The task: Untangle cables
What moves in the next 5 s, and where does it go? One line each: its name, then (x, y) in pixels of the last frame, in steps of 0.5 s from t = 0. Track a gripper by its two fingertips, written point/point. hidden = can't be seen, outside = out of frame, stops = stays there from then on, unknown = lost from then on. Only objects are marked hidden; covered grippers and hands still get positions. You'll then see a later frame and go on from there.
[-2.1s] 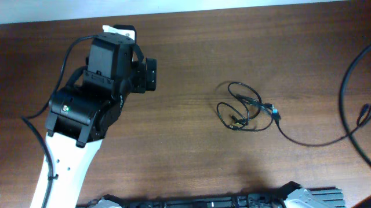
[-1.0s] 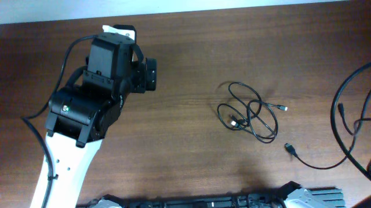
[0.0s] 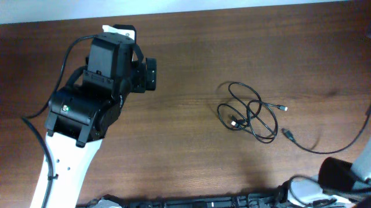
long black cable: (332, 141) (344, 135) (360, 127) (361, 128) (360, 131) (357, 122) (355, 112) (354, 105) (355, 107) (355, 109) (356, 111)
black cable with silver plugs: (260, 120) (260, 120) (260, 120) (260, 120) (260, 120) (260, 120) (260, 120) (259, 120) (257, 120) (254, 120) (258, 76)
robot's right gripper: outside outside outside outside outside outside (325, 81)/(342, 92) (266, 89)/(283, 86) (246, 116)/(256, 114) (245, 120)/(245, 120) (253, 64)/(253, 64)

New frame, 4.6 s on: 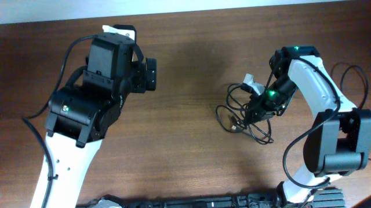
black cable with silver plugs: (254, 120) (258, 69) (285, 40) (324, 37) (348, 44) (341, 52) (326, 58) (311, 65) stops
robot's right gripper: (245, 122)/(245, 122) (255, 55)/(255, 55) outside outside outside (367, 10)/(367, 10) (322, 36)/(349, 47) (285, 49)/(306, 55) (227, 69)/(247, 59) (225, 109)/(244, 97) (234, 103)/(234, 102)

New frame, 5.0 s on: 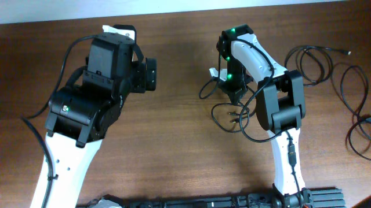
short black cable: (235, 109) (244, 85) (263, 41) (269, 34) stops
robot's right gripper: (234, 103)/(234, 102) (245, 79)/(245, 79) (269, 23)/(269, 23) (274, 2)/(274, 2) (271, 20)/(289, 22) (262, 34)/(289, 37) (252, 27)/(284, 26) (244, 61)/(278, 56) (244, 91)/(276, 86) (242, 92)/(273, 87) (242, 91)/(273, 87)

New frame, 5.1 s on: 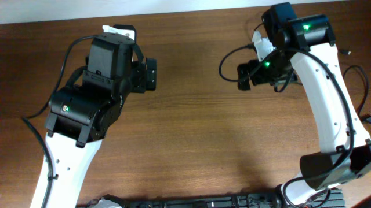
robot's right gripper: (239, 86)/(269, 81) (234, 94)/(263, 86) (232, 113)/(258, 103) (236, 126)/(262, 116) (240, 122)/(267, 110) stops

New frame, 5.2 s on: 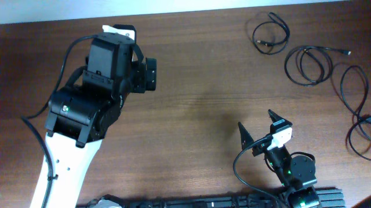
robot's left gripper: (109, 62)/(149, 65) (108, 70)/(145, 70) (96, 98)/(129, 93) (87, 114)/(118, 106) (81, 121)/(112, 113) (91, 124)/(123, 122) stops
robot's right gripper: (240, 122)/(267, 110) (240, 122)/(267, 110) (240, 122)/(267, 110) (240, 122)/(267, 110) (240, 122)/(267, 110) (240, 122)/(267, 110) (240, 122)/(267, 110) (240, 122)/(267, 110) (241, 121)/(269, 110) (255, 114)/(285, 109) (255, 114)/(285, 109)

